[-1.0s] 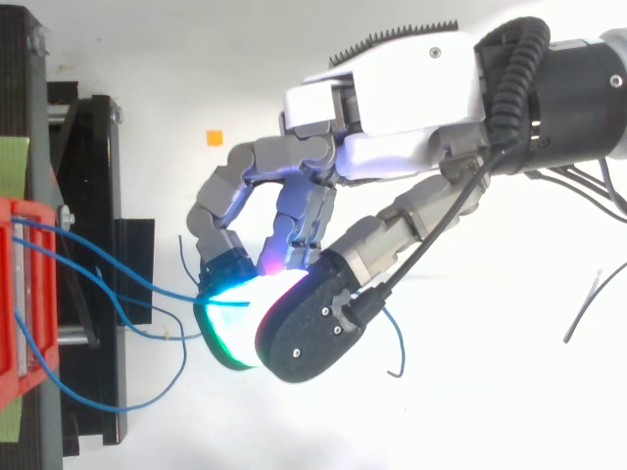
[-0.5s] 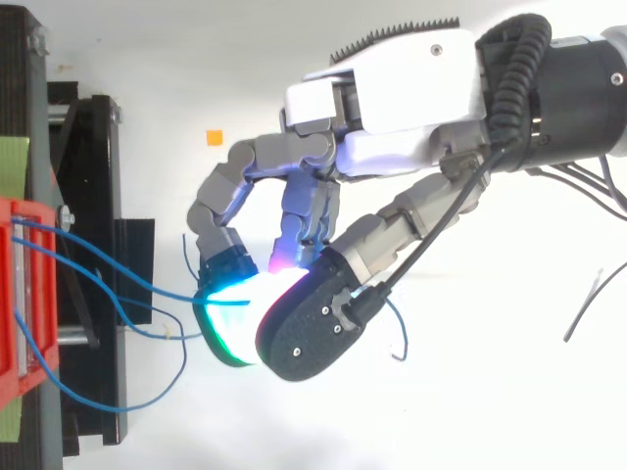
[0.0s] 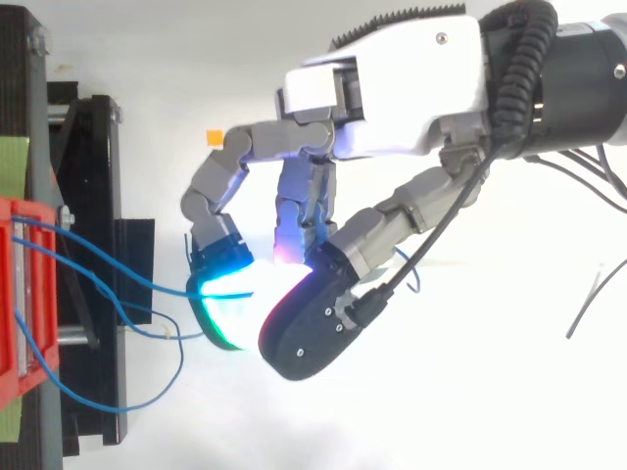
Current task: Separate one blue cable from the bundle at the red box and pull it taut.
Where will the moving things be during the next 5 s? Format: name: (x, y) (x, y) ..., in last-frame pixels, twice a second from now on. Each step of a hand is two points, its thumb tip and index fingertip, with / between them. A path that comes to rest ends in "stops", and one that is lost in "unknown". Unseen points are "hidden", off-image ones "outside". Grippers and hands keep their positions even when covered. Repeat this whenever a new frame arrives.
blue cable: (221, 296) (223, 288) (221, 289) (221, 287) (217, 286) (212, 286) stops
robot hand: (272, 358)/(235, 336) (286, 363)/(230, 321) (276, 345)/(226, 318) (254, 327)/(228, 315) (264, 334)/(230, 312) (274, 340)/(233, 310) (276, 333)/(233, 305) (254, 316)/(234, 303) (251, 312)/(235, 302) (253, 312)/(236, 302) (258, 311)/(242, 303)

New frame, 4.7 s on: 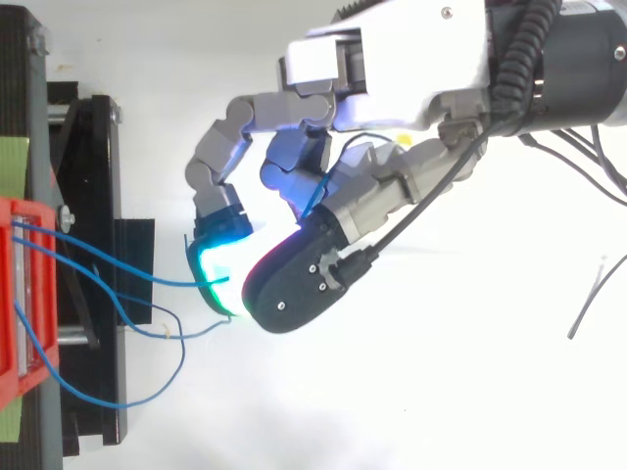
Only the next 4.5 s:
blue cable: (212, 282) (211, 283) (212, 292) (214, 306) (216, 312) stops
robot hand: (254, 311)/(236, 302) (261, 310)/(247, 304) (275, 318)/(263, 316) (287, 335)/(276, 330) (291, 342)/(280, 335) stops

